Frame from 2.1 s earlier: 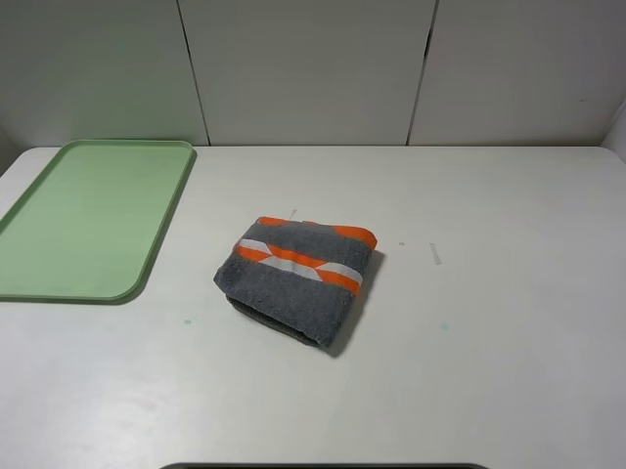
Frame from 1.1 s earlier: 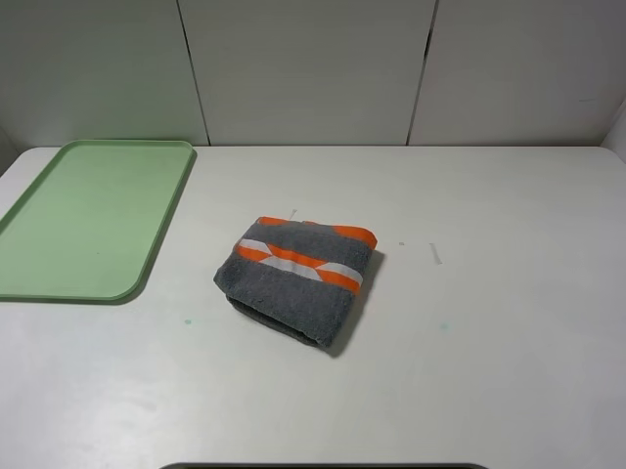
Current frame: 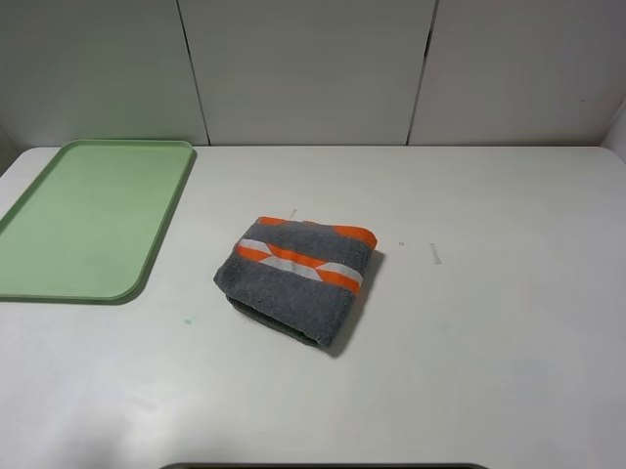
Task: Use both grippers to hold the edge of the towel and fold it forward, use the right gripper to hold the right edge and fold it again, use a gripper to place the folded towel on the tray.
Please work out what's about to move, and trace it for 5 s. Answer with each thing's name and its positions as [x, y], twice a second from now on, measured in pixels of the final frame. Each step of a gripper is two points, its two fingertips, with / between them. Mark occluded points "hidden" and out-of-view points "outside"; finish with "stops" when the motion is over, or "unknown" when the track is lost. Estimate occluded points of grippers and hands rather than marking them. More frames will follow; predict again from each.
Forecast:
folded gray towel with orange stripes: [296, 279] [296, 279] [296, 279] [296, 279] [296, 279] [297, 279] [299, 279] [287, 270] [253, 248] [175, 193] [111, 192]
left gripper: outside [121, 227]/[124, 210] [201, 251]/[205, 236] [261, 257]/[266, 242] [292, 277]/[296, 252] [292, 287]/[297, 261] [289, 284]/[300, 266] [274, 271]/[282, 258] [242, 241]/[248, 228] [169, 184]/[177, 170] [107, 182]/[114, 169]

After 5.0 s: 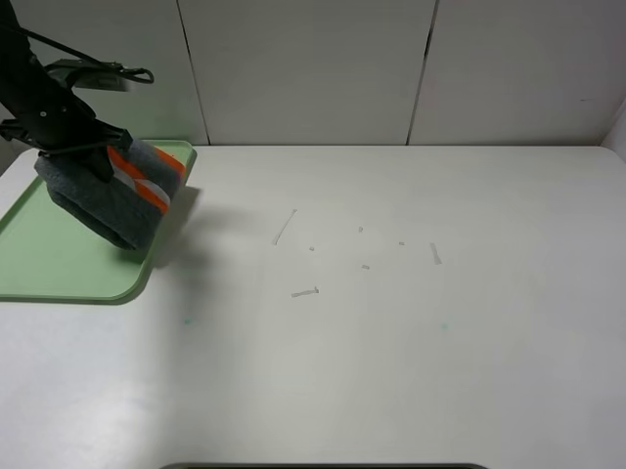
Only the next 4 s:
folded gray towel with orange stripes: [111, 191] [101, 206] [93, 219] stops
left gripper: [107, 181]/[113, 168] [108, 197]/[115, 180] [109, 210]/[116, 188] [109, 211]/[116, 183] outside outside outside outside outside

